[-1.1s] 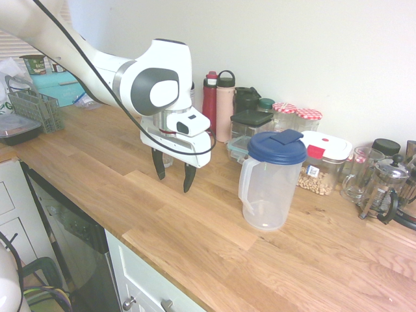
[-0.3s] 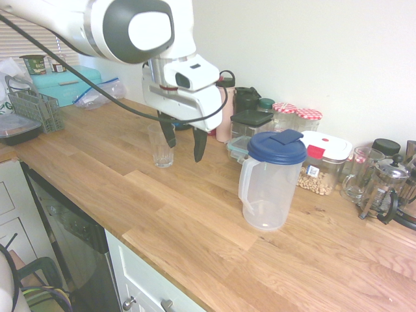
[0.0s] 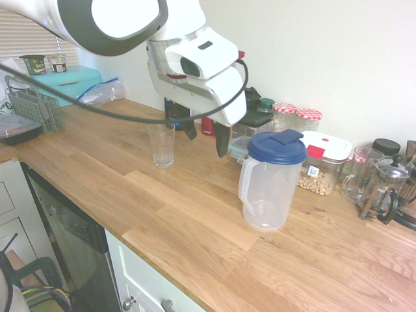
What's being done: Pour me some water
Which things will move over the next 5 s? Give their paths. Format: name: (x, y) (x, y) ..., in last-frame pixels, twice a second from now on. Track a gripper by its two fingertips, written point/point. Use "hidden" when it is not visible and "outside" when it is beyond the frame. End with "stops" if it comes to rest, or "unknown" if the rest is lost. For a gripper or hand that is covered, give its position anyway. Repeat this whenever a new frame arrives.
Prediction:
clear pitcher with blue lid: (271, 180) (271, 180) (271, 180) (271, 179) (270, 175) (272, 173) (261, 162) (215, 130) (182, 132) (185, 137) (193, 136)
gripper: (222, 149)/(195, 134) (251, 169)/(221, 152) (267, 182)/(238, 166) (265, 181)/(243, 169) (260, 175)/(246, 169) (256, 175)/(253, 173) (250, 155)/(246, 154) (204, 122)/(201, 122) (179, 122)/(176, 123) (188, 120)/(185, 122) (193, 112)/(190, 113)

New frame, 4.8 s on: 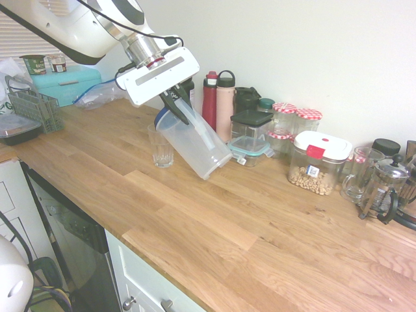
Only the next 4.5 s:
clear pitcher with blue lid: (192, 137) (193, 134) (194, 129) (204, 115) (220, 111) (242, 131) (258, 153) (271, 155) (270, 161) (269, 166)
gripper: (192, 114)/(190, 116) (194, 108)/(191, 110) (190, 104)/(187, 106) (191, 93)/(189, 95) (224, 87)/(221, 89) (236, 123)/(232, 123) (246, 150)/(242, 149) (258, 153)/(255, 151) (247, 165)/(244, 163) (248, 166)/(245, 164)

